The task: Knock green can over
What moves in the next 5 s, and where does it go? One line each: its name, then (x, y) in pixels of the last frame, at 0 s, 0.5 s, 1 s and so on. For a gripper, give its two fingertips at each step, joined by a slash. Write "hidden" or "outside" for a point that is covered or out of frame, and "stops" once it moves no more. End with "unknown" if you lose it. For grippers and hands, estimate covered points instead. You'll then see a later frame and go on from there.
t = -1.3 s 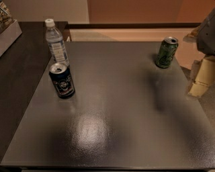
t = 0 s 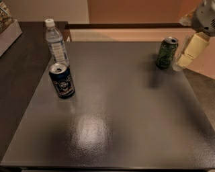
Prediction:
robot gripper: (177, 68)/(180, 22) (177, 61)/(185, 19) (178, 58)/(189, 21) (178, 60)/(192, 25) (174, 62)/(191, 30) (169, 62)/(188, 32) (166, 62)/(185, 35) (163, 62)/(183, 36) (160, 62)/(180, 38) (160, 58)/(170, 44) (159, 55)/(165, 46)

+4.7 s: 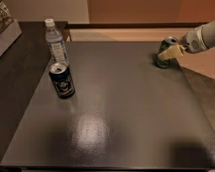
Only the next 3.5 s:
green soda can: (167, 53) (165, 51) (163, 53) (162, 56) (162, 61) (156, 67) (152, 70) (150, 72)
robot gripper: (160, 57)/(167, 46) (159, 55)/(165, 45) (158, 57)/(162, 47) (157, 62)/(159, 50) (159, 69)/(160, 55) (155, 75)/(155, 61) (152, 78)/(152, 65) (150, 80)/(151, 67)

